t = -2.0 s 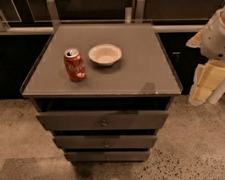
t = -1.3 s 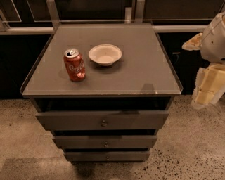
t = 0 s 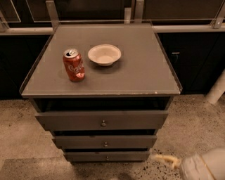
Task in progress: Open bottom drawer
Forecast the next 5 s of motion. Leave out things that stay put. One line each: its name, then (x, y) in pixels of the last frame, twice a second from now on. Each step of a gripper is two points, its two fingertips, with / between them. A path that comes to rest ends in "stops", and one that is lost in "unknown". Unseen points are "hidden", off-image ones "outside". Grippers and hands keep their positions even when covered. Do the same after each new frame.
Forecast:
robot gripper: (151, 157)/(158, 179) (148, 166)/(158, 179) (145, 166)/(156, 179) (143, 162)/(151, 179) (139, 159)/(147, 179) (136, 162)/(144, 179) (132, 163)/(141, 179) (133, 163)/(141, 179) (133, 163)/(141, 179) (134, 159)/(139, 179) (134, 156)/(137, 179)

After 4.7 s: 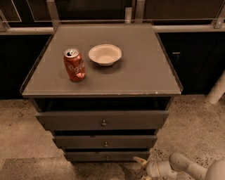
robot gripper: (134, 158)/(138, 179) (135, 155)/(136, 179) (136, 152)/(134, 179) (136, 150)/(132, 179) (134, 149)/(129, 176) (133, 149)/(126, 174) (132, 148)/(124, 173) (131, 148)/(123, 173) (130, 148)/(123, 174) (130, 148)/(123, 174) (130, 148)/(124, 175)

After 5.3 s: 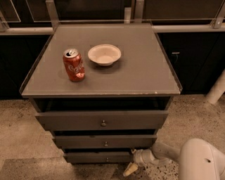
dark gray drawer with knob: (107, 156) (107, 157) (107, 157) (106, 157) (107, 157) (107, 160) (107, 162) stops
robot gripper: (130, 148)/(124, 175) (130, 148)/(124, 175) (130, 148)/(124, 175) (130, 149)/(126, 177) (131, 151)/(129, 179) (136, 161)/(138, 179) (141, 174)/(148, 179) outside (140, 174)/(148, 179) (138, 164)/(147, 179) (138, 159)/(145, 179)

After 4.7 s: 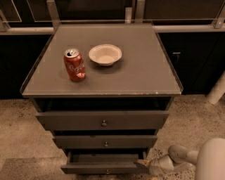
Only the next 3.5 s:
dark gray drawer with knob: (107, 162) (107, 162) (107, 162) (107, 162) (107, 164) (107, 165) (107, 167) (107, 169)
robot gripper: (137, 161)/(146, 179) (138, 158)/(145, 179) (138, 154)/(144, 179) (136, 155)/(144, 179) (134, 160)/(144, 179) (134, 164)/(144, 179) (133, 168)/(142, 179) (132, 172)/(141, 179)

